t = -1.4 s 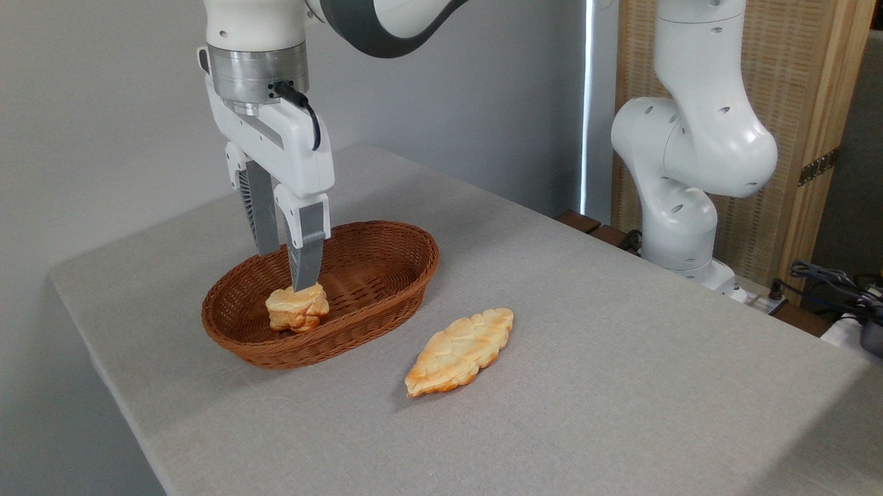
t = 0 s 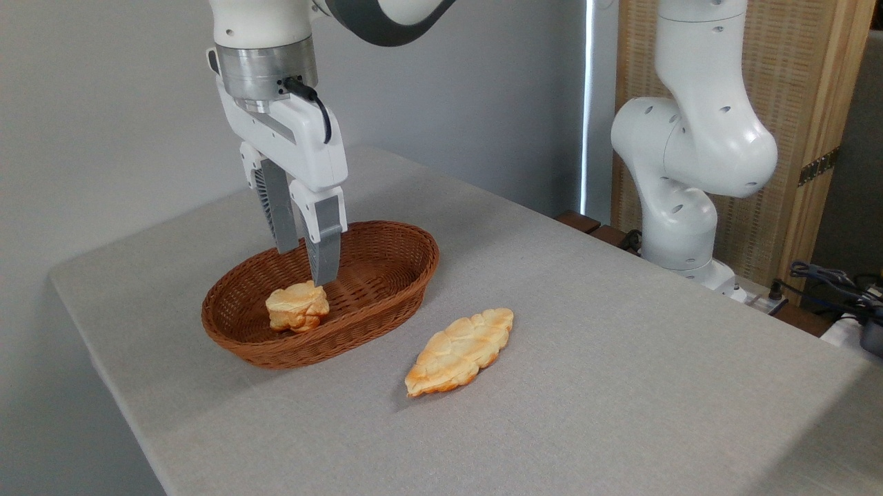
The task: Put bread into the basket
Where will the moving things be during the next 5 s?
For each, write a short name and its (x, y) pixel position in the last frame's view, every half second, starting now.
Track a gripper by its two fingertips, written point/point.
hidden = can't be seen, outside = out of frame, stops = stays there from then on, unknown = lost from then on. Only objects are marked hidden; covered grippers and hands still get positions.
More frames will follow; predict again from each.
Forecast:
long leaf-shaped bread: (459, 351) (459, 351) (460, 352) (462, 352) (464, 353) (466, 354) (465, 353) (433, 336) (367, 281) (352, 252) (355, 272)
robot gripper: (287, 251)/(324, 285) (349, 298)/(399, 333) (386, 327)/(440, 364) (407, 344)/(459, 382) (428, 361)/(477, 400) (436, 365)/(468, 391) (433, 362)/(464, 387) (400, 339)/(430, 366) (335, 277)/(359, 307) (324, 252)/(339, 278) (315, 249)/(334, 283)

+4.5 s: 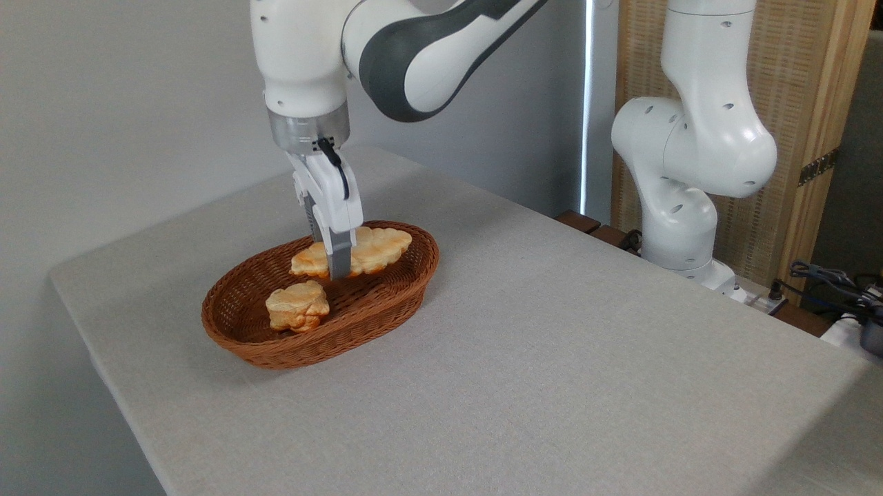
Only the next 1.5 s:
long leaf-shaped bread: (352, 252) (355, 272) (357, 284) (357, 284)
robot gripper: (324, 252)/(339, 278) (315, 249)/(334, 283) (300, 246)/(326, 282) (287, 244)/(319, 277)

